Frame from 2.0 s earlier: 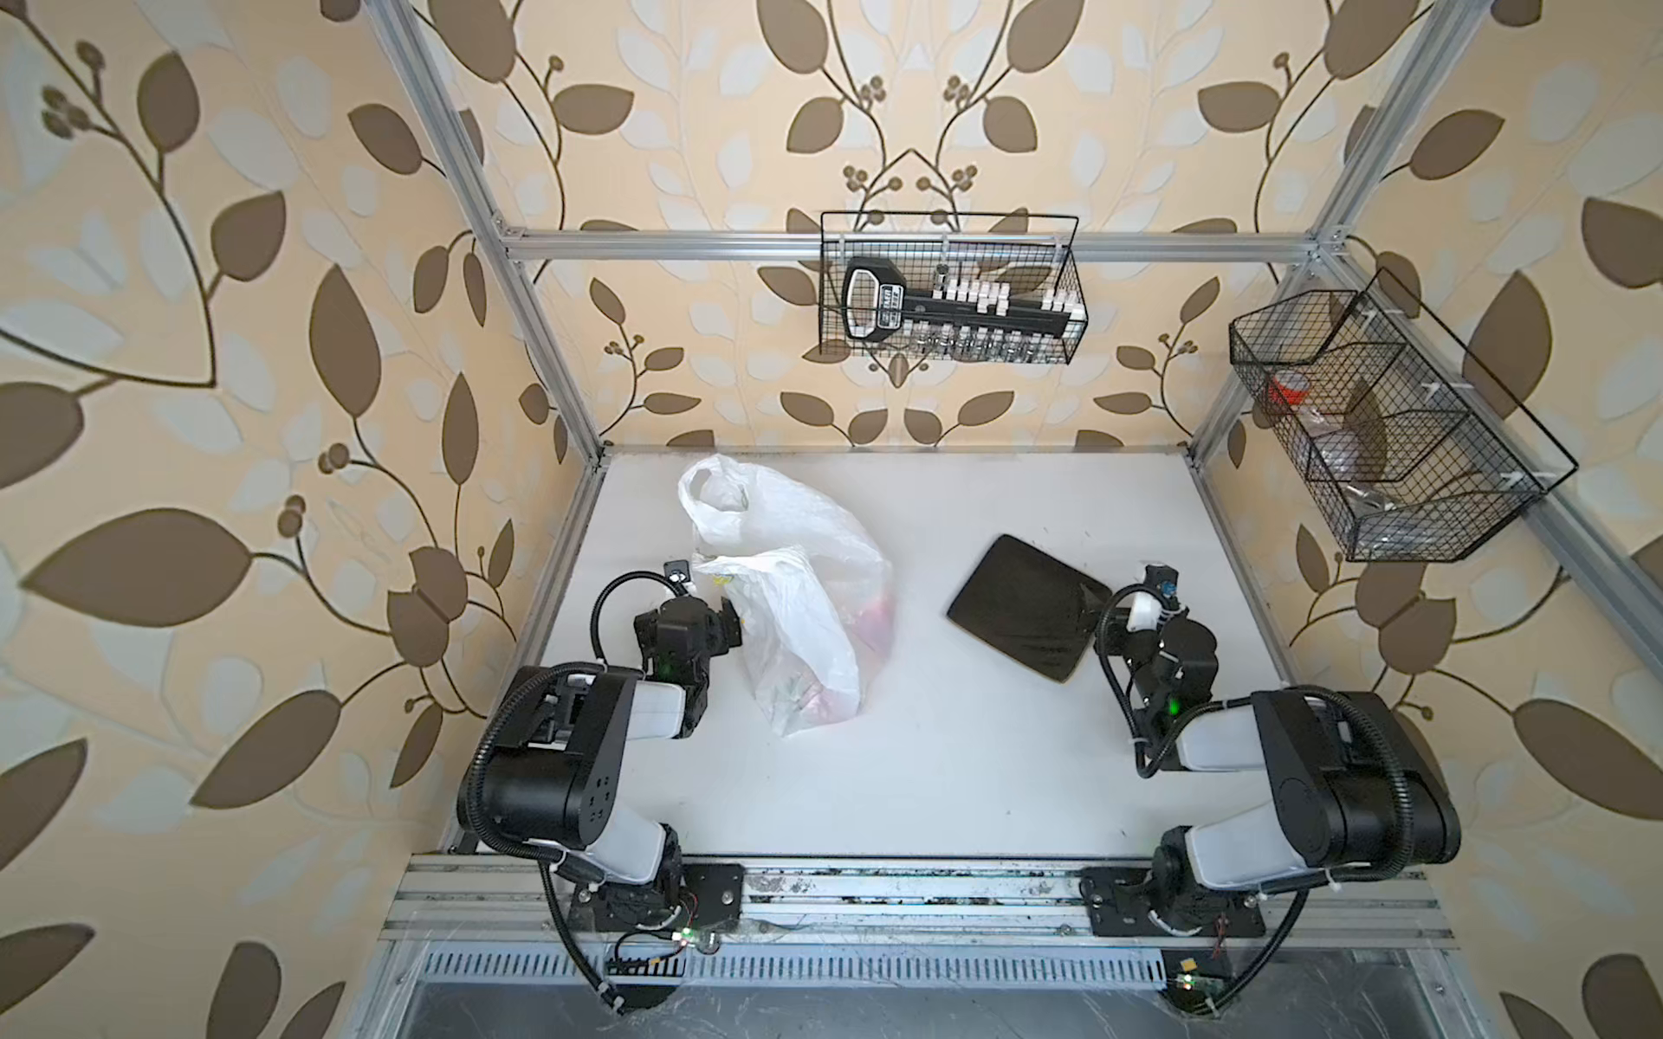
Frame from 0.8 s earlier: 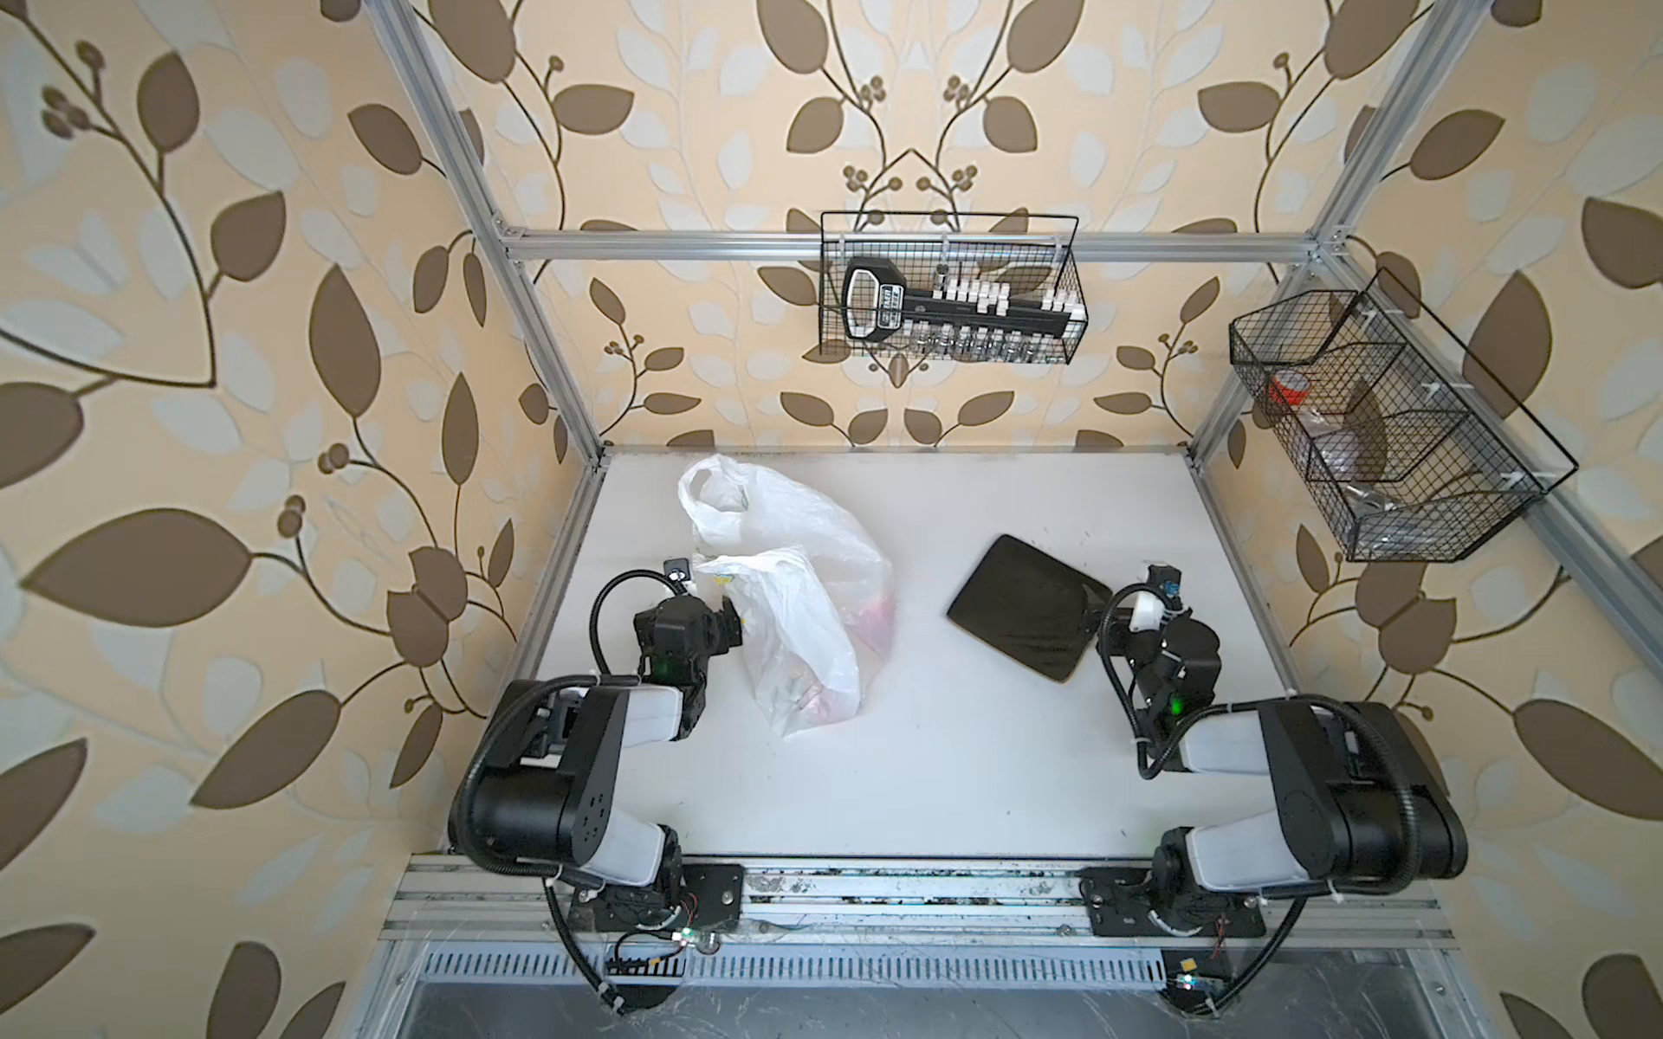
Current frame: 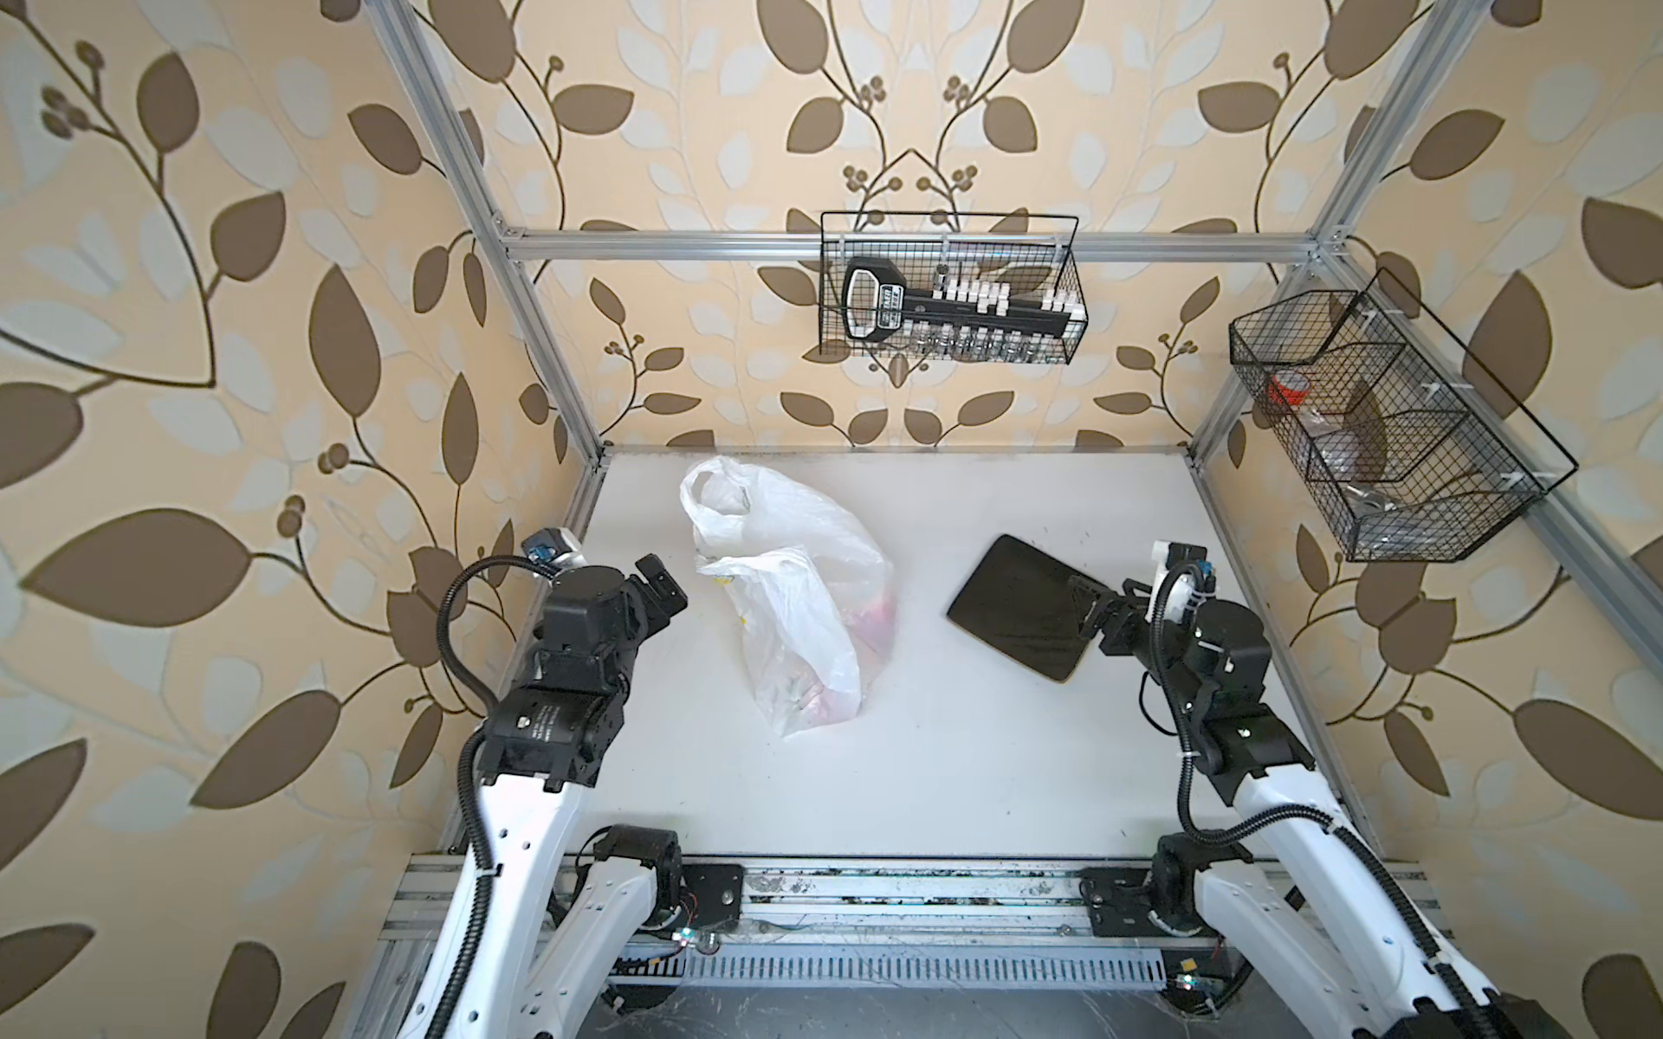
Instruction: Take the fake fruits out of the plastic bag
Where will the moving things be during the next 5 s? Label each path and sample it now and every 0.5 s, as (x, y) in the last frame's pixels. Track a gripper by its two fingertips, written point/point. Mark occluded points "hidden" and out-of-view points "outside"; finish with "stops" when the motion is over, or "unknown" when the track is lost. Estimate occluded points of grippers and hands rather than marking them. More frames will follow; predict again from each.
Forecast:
white plastic bag: (800, 592) (800, 592) (801, 591) (803, 590) (796, 590) (793, 592) (761, 587) (712, 486) (800, 527) (829, 584) (835, 592)
yellow fake pear: hidden hidden hidden hidden hidden hidden hidden hidden (754, 562) (795, 608) (800, 610)
fake strawberry with green top: hidden hidden hidden hidden hidden hidden hidden hidden (782, 543) hidden (822, 591)
red fake apple: hidden hidden hidden hidden hidden hidden hidden hidden (793, 539) (816, 577) hidden
small red fake fruit: hidden hidden hidden hidden hidden hidden hidden hidden (765, 548) (790, 577) hidden
robot's left gripper: (586, 604)/(656, 562) (636, 601)/(684, 540) (722, 604)/(747, 548) (720, 627)/(726, 616) (715, 666)/(716, 665) (715, 670)/(716, 668) (662, 607)/(664, 606) (651, 433)/(653, 432) (753, 576)/(755, 575) (774, 636)/(775, 635) (779, 628)/(780, 628)
robot's right gripper: (1070, 582)/(1119, 585) (969, 593)/(1017, 581) (957, 578)/(1006, 565) (912, 563)/(958, 543) (774, 559)/(820, 525) (727, 503)/(774, 482) (740, 454)/(745, 452) (798, 344)/(800, 344) (901, 502)/(903, 501) (930, 557)/(962, 556) (1000, 586)/(1044, 580)

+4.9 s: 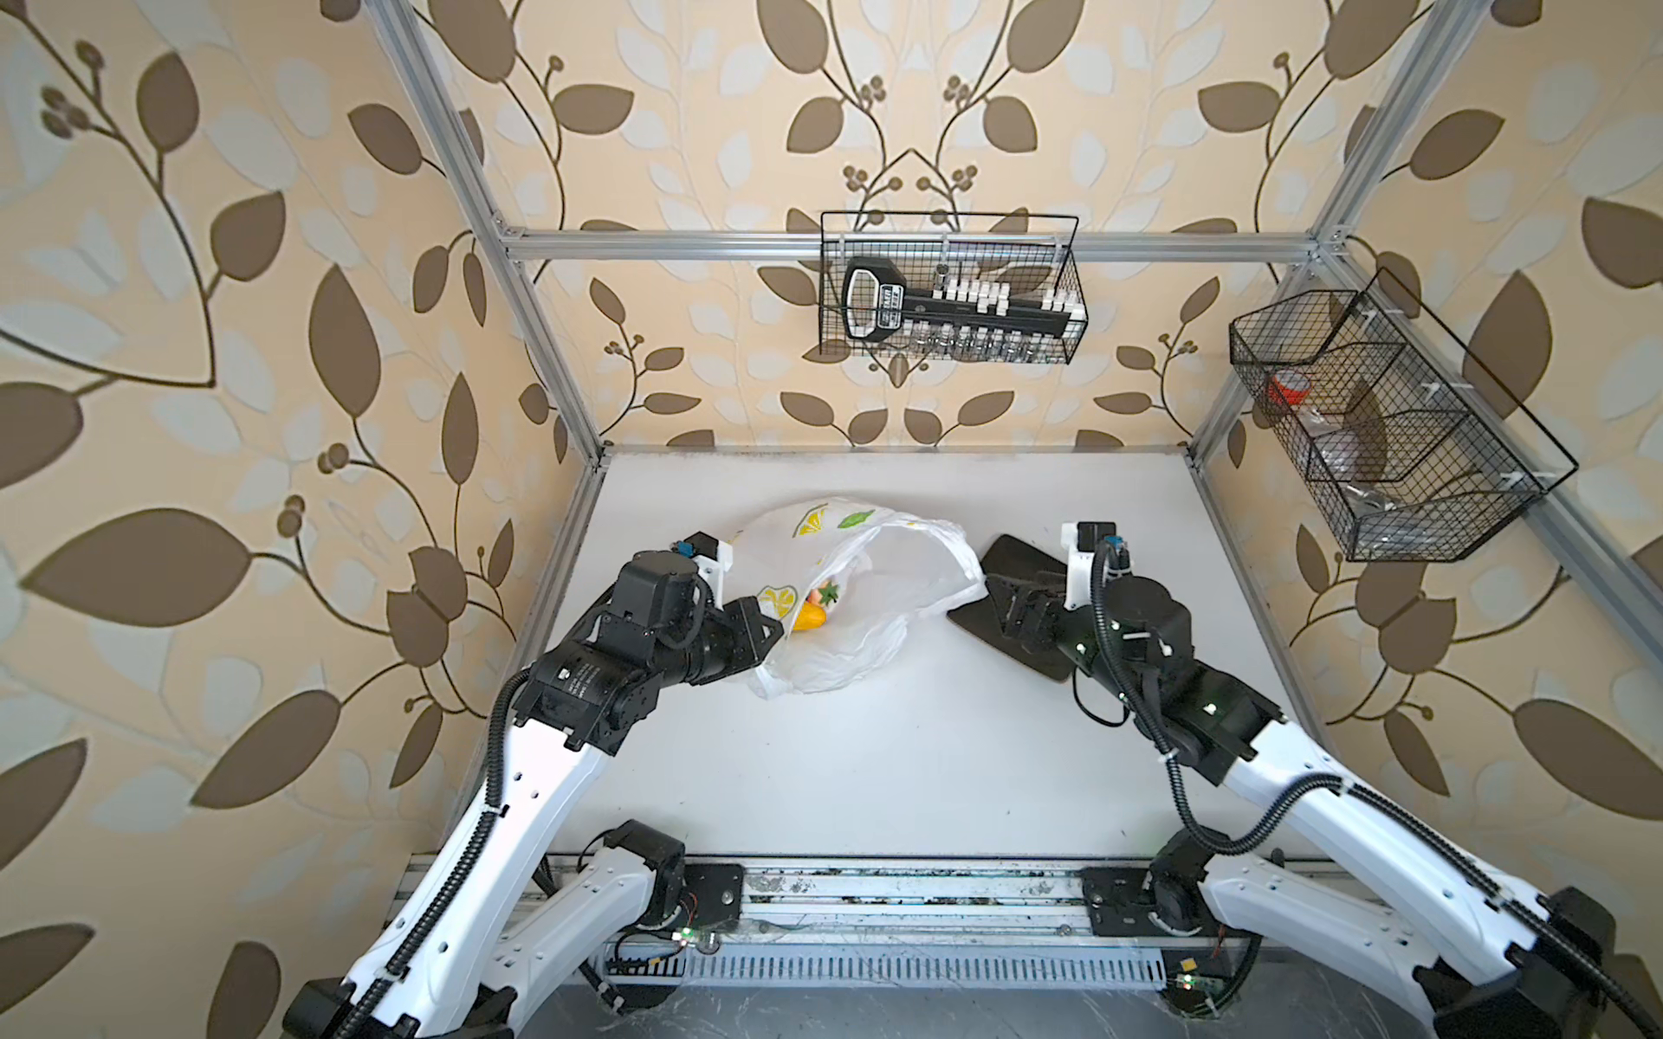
yellow fake pear: (800, 610) (798, 610) (798, 610) hidden hidden hidden hidden (837, 642) (872, 631) (982, 584) hidden
robot's left gripper: (780, 629)/(781, 628) (777, 629)/(779, 628) (765, 642)/(766, 641) (762, 657)/(763, 656) (763, 657)/(765, 656) (760, 652)/(762, 652) (759, 646)/(761, 645) (759, 630)/(760, 629) stops
robot's right gripper: (988, 581)/(1034, 579) (897, 654)/(923, 626) (795, 631)/(824, 614) (769, 599)/(809, 590) (755, 612)/(801, 592) (767, 620)/(792, 603) (771, 610)/(798, 592) (805, 644)/(831, 624) (825, 670)/(844, 639) (949, 595)/(979, 574) (1014, 602)/(1048, 604)

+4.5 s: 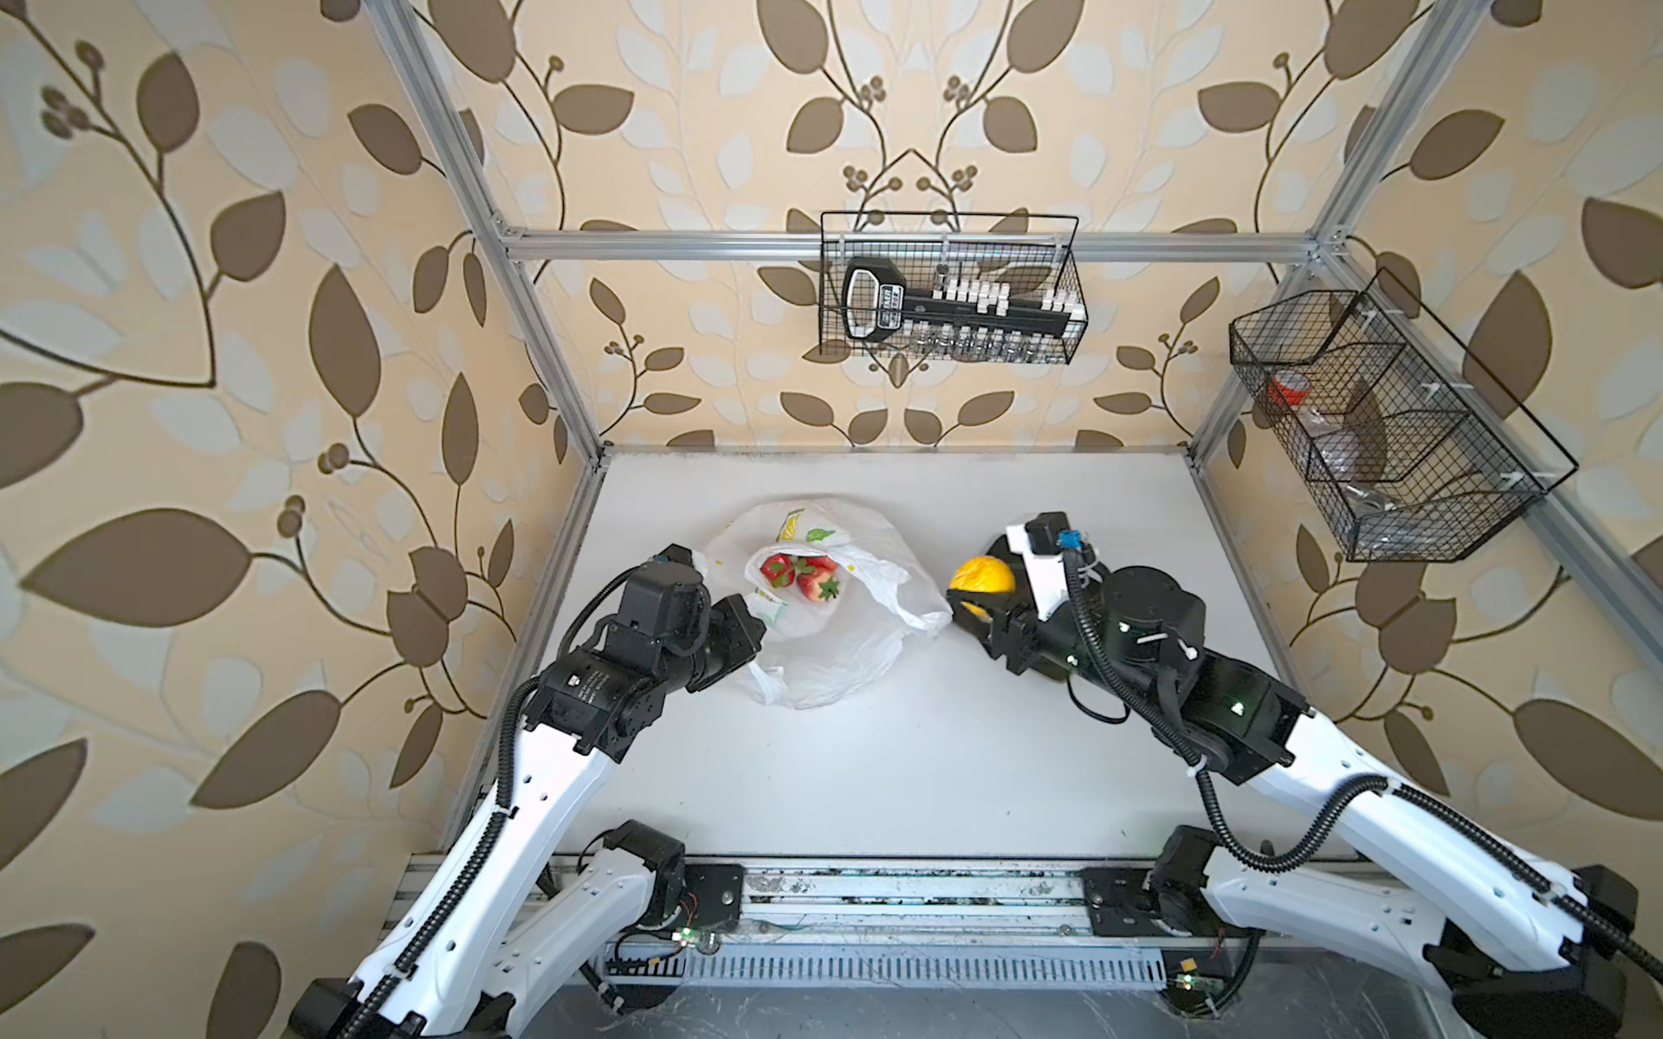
yellow fake pear: (982, 584) hidden hidden (1047, 644) (1047, 644) (1047, 644) hidden hidden hidden (1047, 644) (1047, 644)
robot's right gripper: (949, 595)/(979, 574) (1014, 602)/(1048, 604) (1022, 630)/(1055, 635) (1019, 629)/(1070, 639) (1014, 577)/(1063, 582) (856, 669)/(885, 625) (790, 648)/(822, 617) (794, 596)/(836, 577) (800, 580)/(845, 568) (794, 581)/(832, 571) (798, 586)/(824, 578)

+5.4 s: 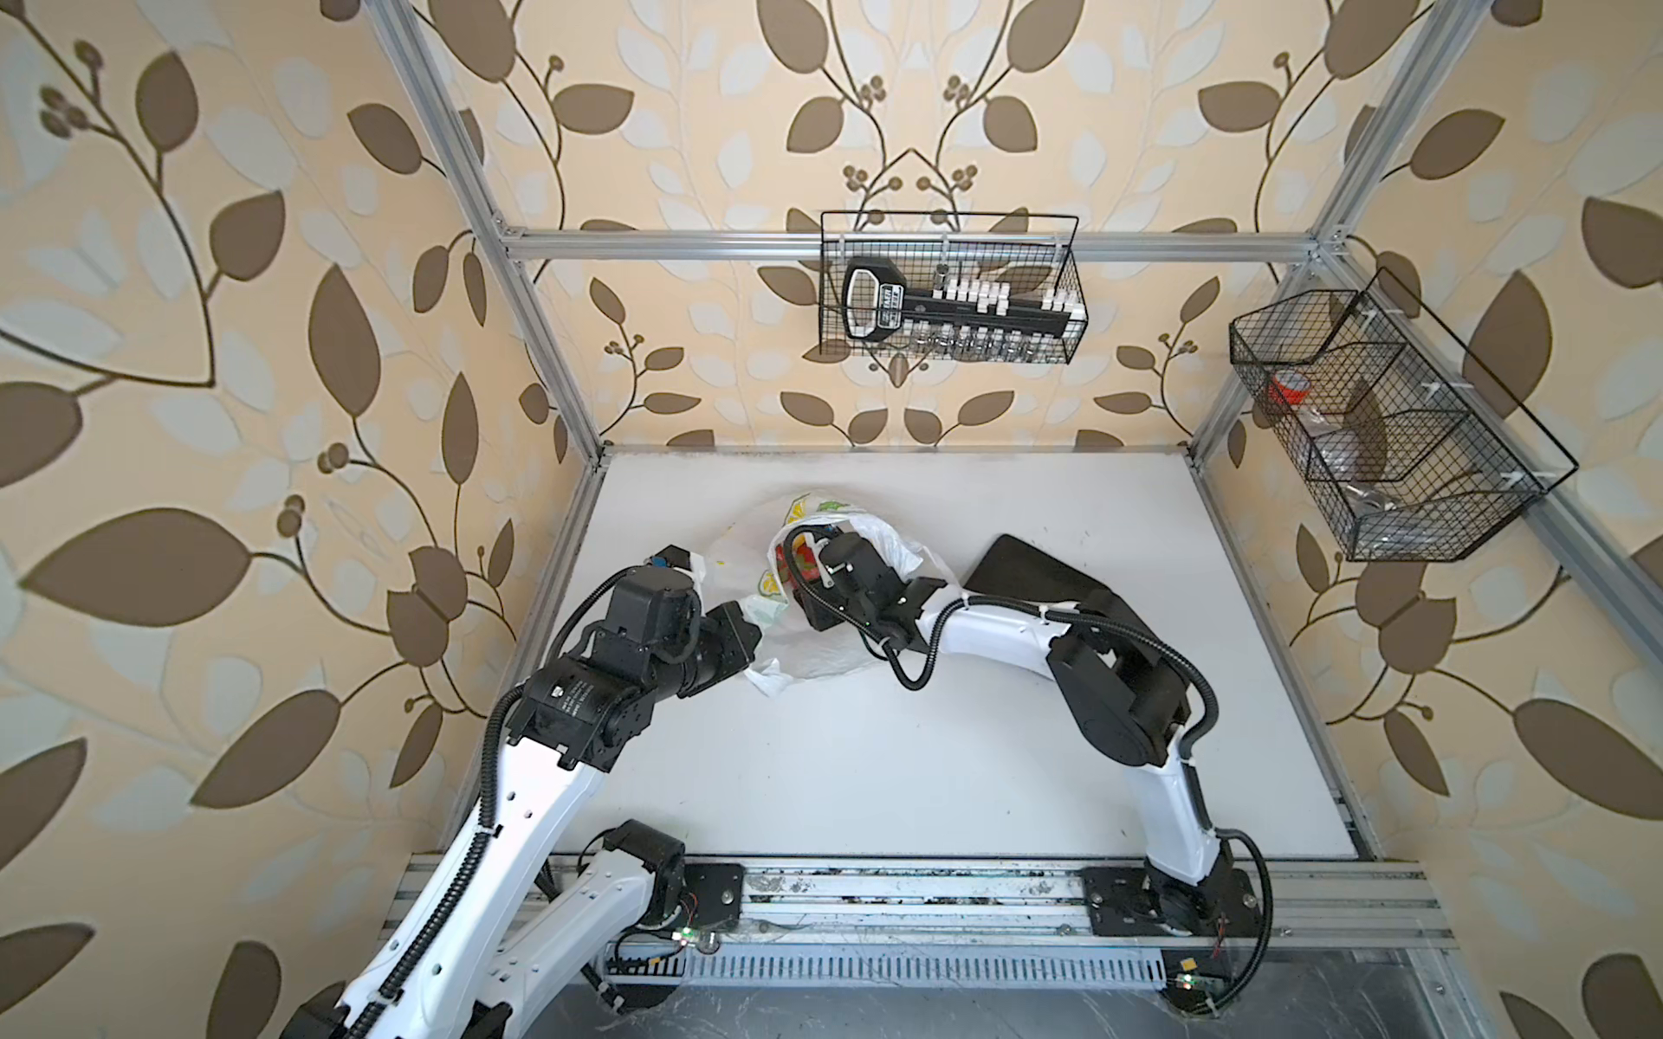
fake strawberry with green top: hidden (816, 611) (850, 655) hidden hidden hidden hidden (1086, 618) hidden (1086, 618) hidden
robot's right gripper: (798, 594)/(825, 584) (804, 622)/(829, 605) (847, 681)/(868, 654) (956, 655)/(983, 637) (1072, 608)/(1104, 613) (1072, 620)/(1101, 630) (1067, 616)/(1101, 629) (1078, 592)/(1117, 607) (1017, 542)/(1053, 541) (819, 643)/(846, 620) (784, 600)/(814, 592)

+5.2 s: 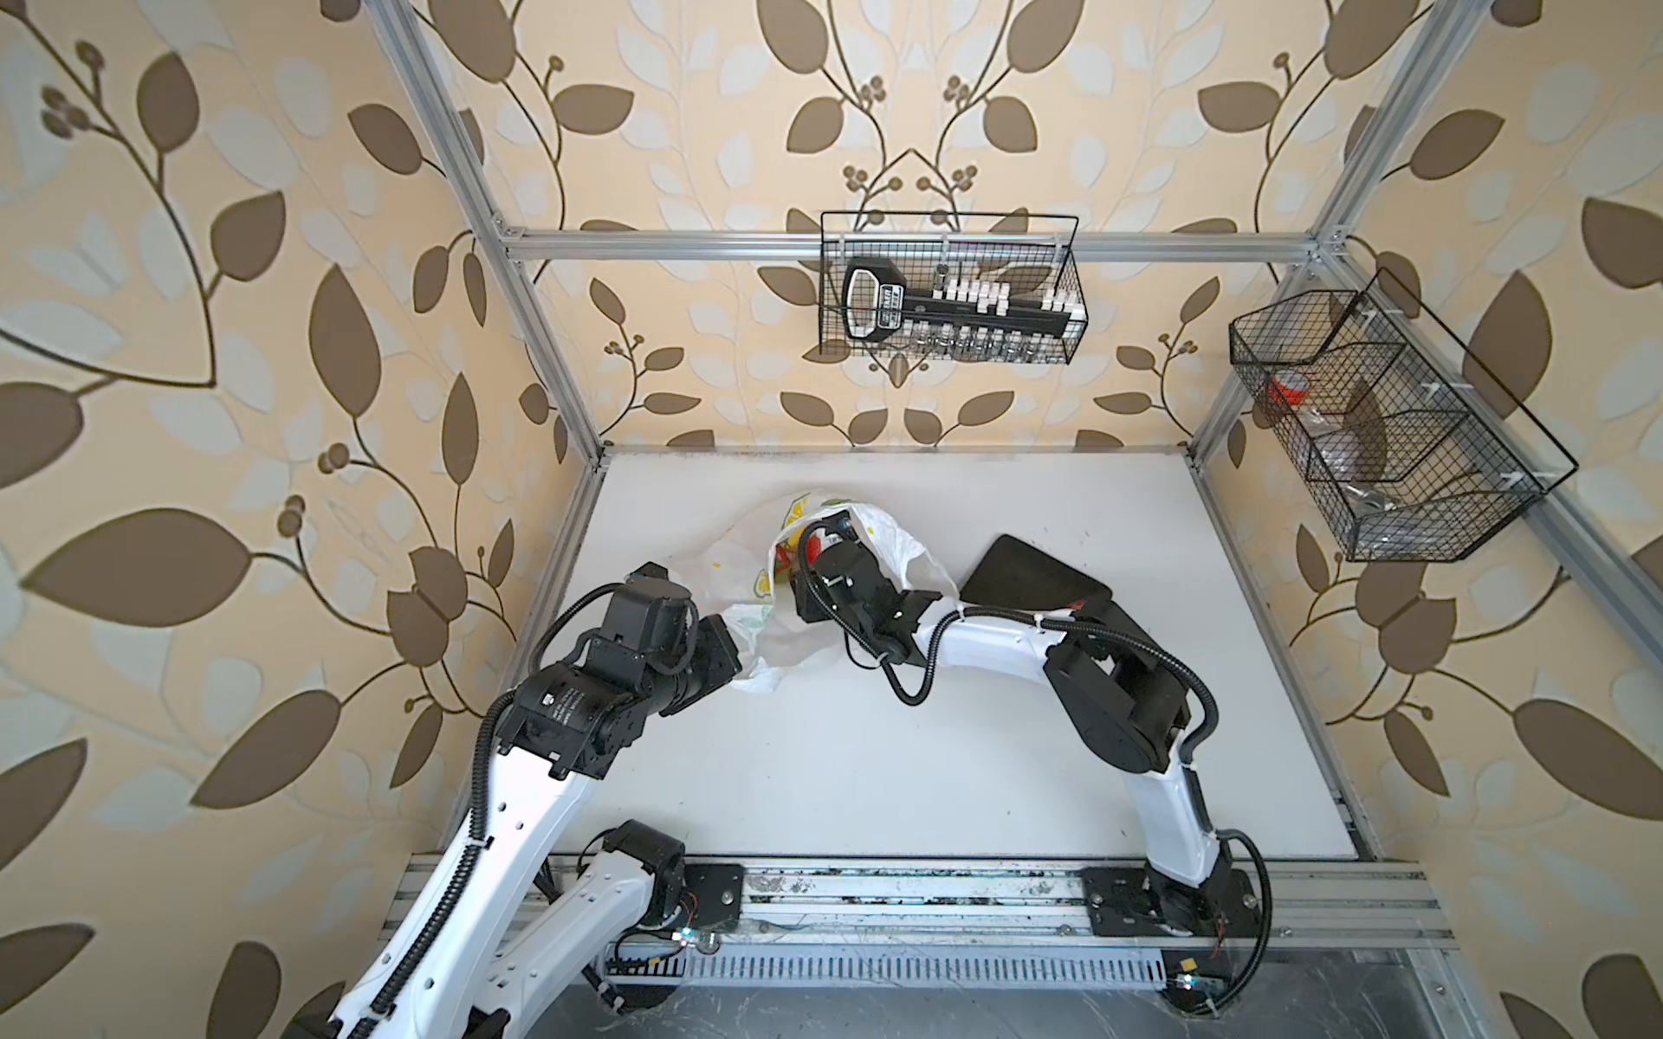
fake lemon with green leaves: (785, 556) (785, 540) (783, 536) (780, 537) (780, 539) (780, 540) (781, 542) (778, 549) (791, 582) (828, 605) (885, 617)
robot's left gripper: (733, 650)/(735, 649) (736, 642)/(737, 641) (737, 646)/(738, 645) (736, 649)/(738, 648) (737, 646)/(738, 645) (736, 645)/(738, 644) (739, 636)/(741, 635) (742, 623)/(744, 623) stops
robot's right gripper: (792, 579)/(824, 575) (776, 551)/(808, 552) (774, 538)/(802, 541) (782, 520)/(788, 521) (778, 533)/(796, 535) (780, 536)/(788, 537) (784, 545)/(785, 545) (780, 545)/(781, 545) (804, 586)/(805, 586) (828, 591)/(828, 591) (913, 626)/(914, 625)

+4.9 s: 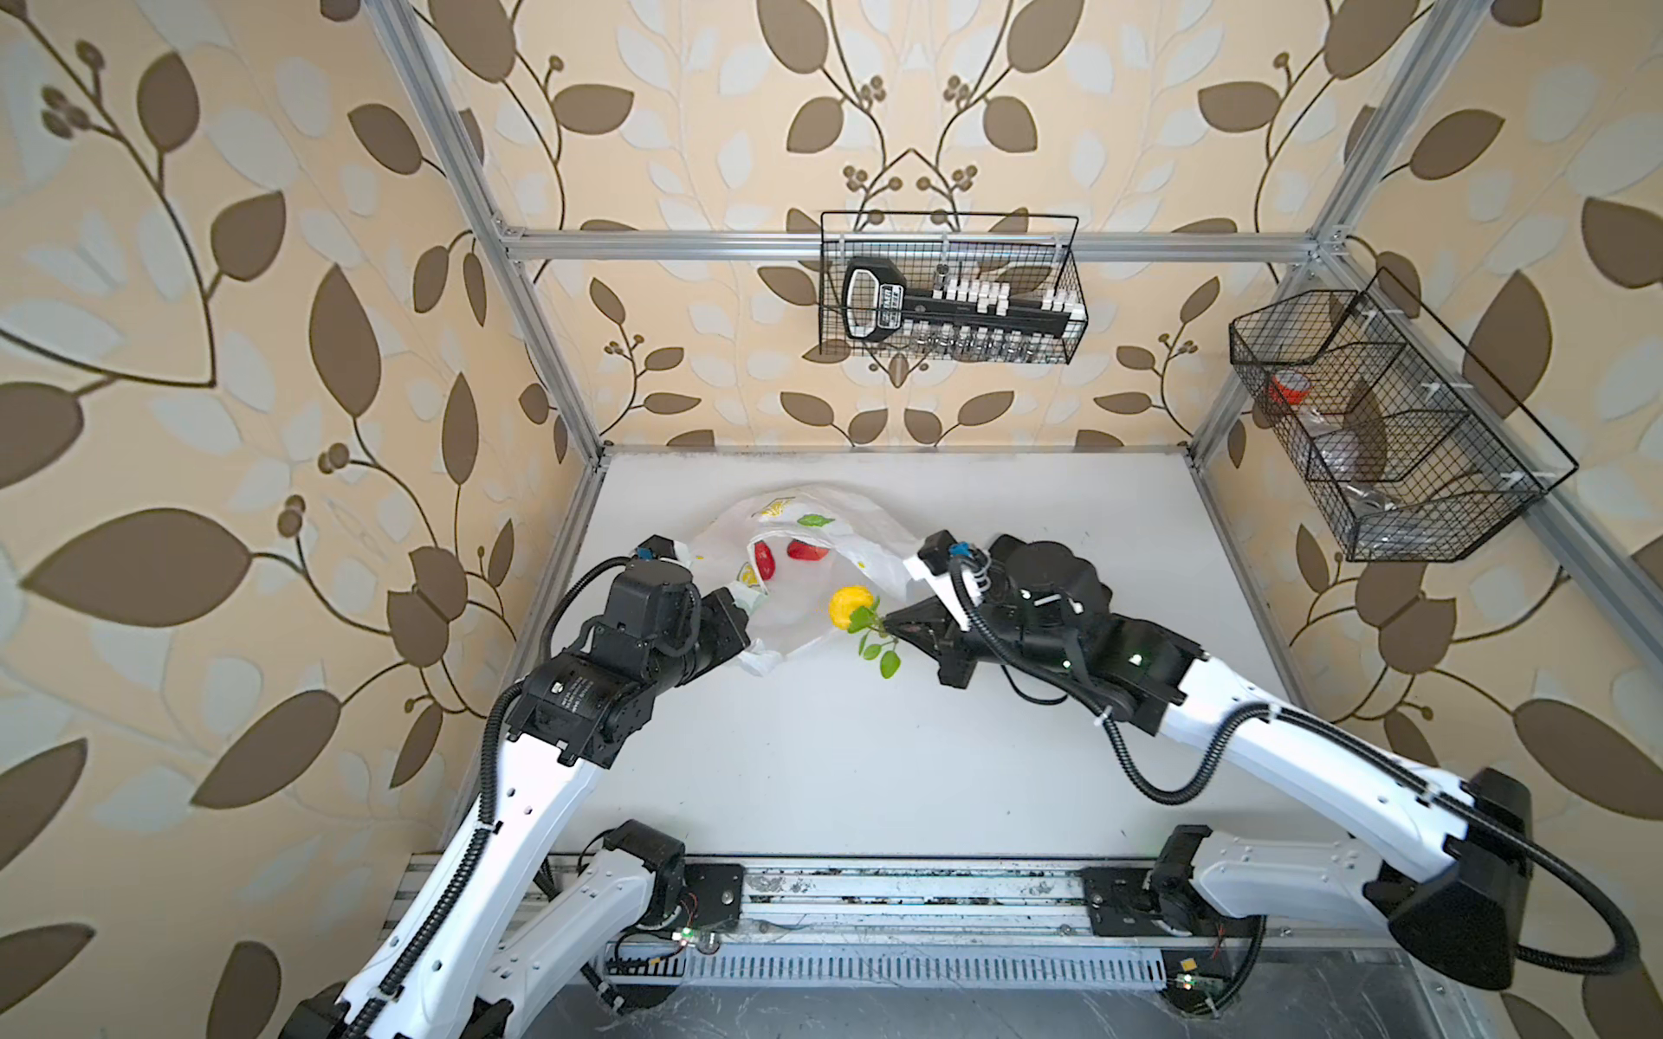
fake lemon with green leaves: (860, 621) (982, 603) (993, 603) hidden hidden hidden hidden (982, 618) stops
robot's left gripper: (743, 616)/(745, 615) (745, 615)/(746, 614) (744, 617)/(746, 616) (744, 618)/(745, 617) (743, 619)/(745, 618) (740, 625)/(743, 623) (716, 650)/(757, 629) (712, 643)/(778, 622) (740, 632)/(811, 621) (761, 633)/(832, 655) (741, 633)/(743, 634)
robot's right gripper: (886, 626)/(887, 624) (1000, 615)/(1001, 614) (994, 622)/(995, 622) (999, 610)/(1001, 610) (980, 594)/(1016, 591) (935, 589)/(970, 570) (897, 609)/(912, 600) (879, 561)/(880, 560) (857, 549)/(858, 549) (851, 538)/(852, 537) (884, 537)/(885, 536)

